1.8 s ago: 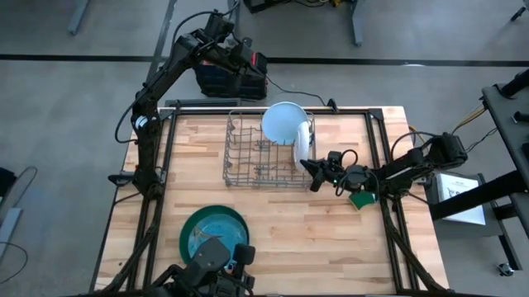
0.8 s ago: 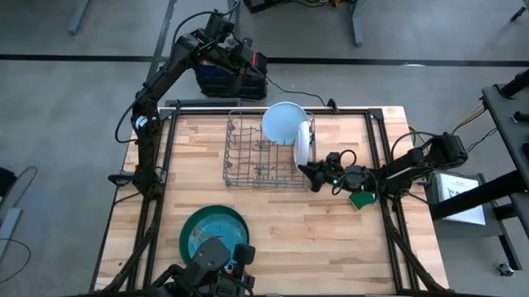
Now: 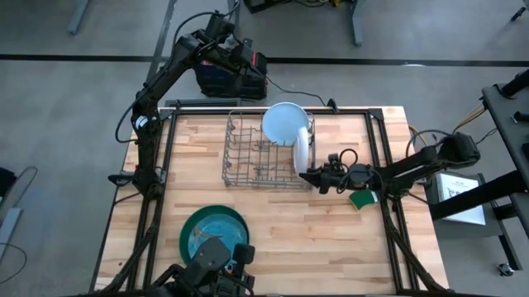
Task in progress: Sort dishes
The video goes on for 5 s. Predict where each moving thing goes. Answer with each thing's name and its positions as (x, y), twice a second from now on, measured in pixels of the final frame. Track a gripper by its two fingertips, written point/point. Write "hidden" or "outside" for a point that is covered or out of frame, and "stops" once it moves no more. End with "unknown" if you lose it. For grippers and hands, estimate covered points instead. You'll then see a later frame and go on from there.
robot's left gripper: (264, 79)/(264, 79) (264, 79)/(264, 79) (263, 86)/(263, 86) (259, 144)/(259, 144) (269, 177)/(269, 177) (270, 230)/(270, 230) (275, 260)/(275, 260) (245, 250)/(245, 250) (210, 259)/(210, 259) (196, 257)/(196, 257) (197, 249)/(197, 249)
robot's right gripper: (299, 175)/(300, 172) (305, 173)/(307, 171) (311, 185)/(311, 184) (321, 203)/(319, 199) (322, 216)/(321, 211) (321, 216)/(320, 210) (318, 217)/(317, 211) (312, 218)/(311, 212) (282, 217)/(281, 212) (251, 219)/(250, 212) (239, 222)/(238, 213)

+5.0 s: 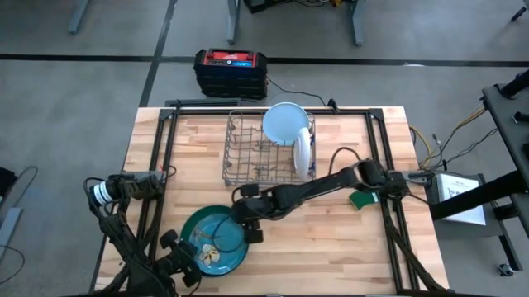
robot's left gripper: (197, 249)/(197, 249) (203, 248)/(203, 248) (205, 247)/(205, 247) (206, 247)/(206, 247) (208, 247)/(208, 247) (208, 246)/(208, 246) (207, 247)/(207, 247) (207, 247)/(207, 247) (210, 247)/(210, 247) stops
robot's right gripper: (239, 222)/(238, 213) (237, 221)/(237, 211) (237, 223)/(237, 216) (235, 216)/(235, 216) (238, 223)/(238, 223) (261, 222)/(261, 222) (264, 234)/(264, 234) (257, 242)/(260, 239) (244, 245)/(253, 237) (238, 244)/(245, 239) (241, 237)/(242, 236)

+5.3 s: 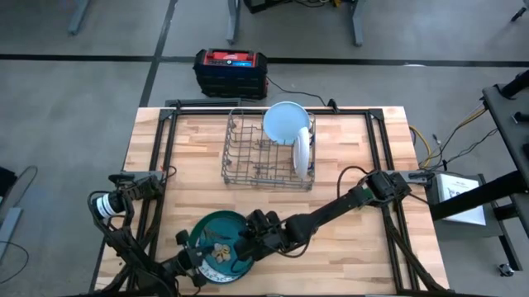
teal flower plate: (224, 247) (224, 245) (225, 243) (225, 236) (231, 210) (246, 177) (263, 152) (274, 143) (280, 147) stops
robot's left gripper: (213, 248)/(213, 248) (210, 248)/(210, 248) (207, 254)/(207, 254) (202, 260)/(202, 260) (199, 260)/(199, 260) (201, 252)/(201, 252) (206, 244)/(206, 244) (215, 233)/(215, 233) (219, 226)/(219, 226) stops
robot's right gripper: (241, 234)/(241, 233) (239, 230)/(240, 230) (238, 228)/(239, 228) (236, 225)/(237, 224) (244, 204)/(244, 203) (260, 165)/(260, 165) (270, 138)/(270, 138) (274, 133)/(274, 133) (278, 141)/(278, 141) stops

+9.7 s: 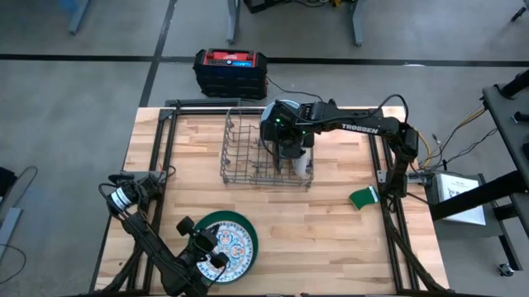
robot's left gripper: (219, 224)/(219, 224) (218, 224)/(218, 224) (218, 224)/(218, 224) (218, 227)/(218, 227) (214, 242)/(214, 242) (204, 250)/(204, 250) (201, 250)/(201, 250) (202, 249)/(202, 249) (204, 249)/(204, 249) (206, 249)/(206, 249) (208, 249)/(208, 249)
robot's right gripper: (280, 141)/(272, 140) (280, 137)/(272, 135) (283, 129)/(275, 127) (289, 107)/(288, 99) (305, 162)/(307, 157) (277, 231)/(278, 228) (246, 250)/(249, 246) (242, 247)/(247, 242) (243, 243)/(252, 237) (245, 244)/(255, 238) (240, 245)/(250, 239)

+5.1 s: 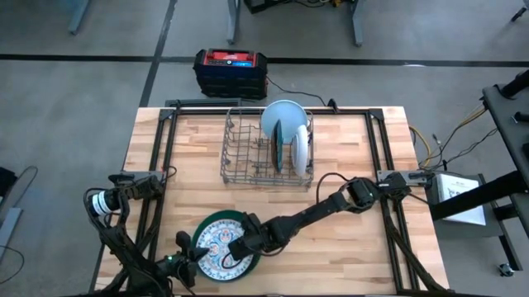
robot's right gripper: (239, 243)/(248, 238) (242, 234)/(246, 231) (243, 229)/(243, 229) (246, 225)/(246, 225) (245, 230)/(247, 228) (240, 237)/(248, 232) (231, 239)/(239, 235) (231, 236)/(233, 235) (231, 235)/(232, 234) (235, 230)/(236, 230) (237, 230)/(237, 229)

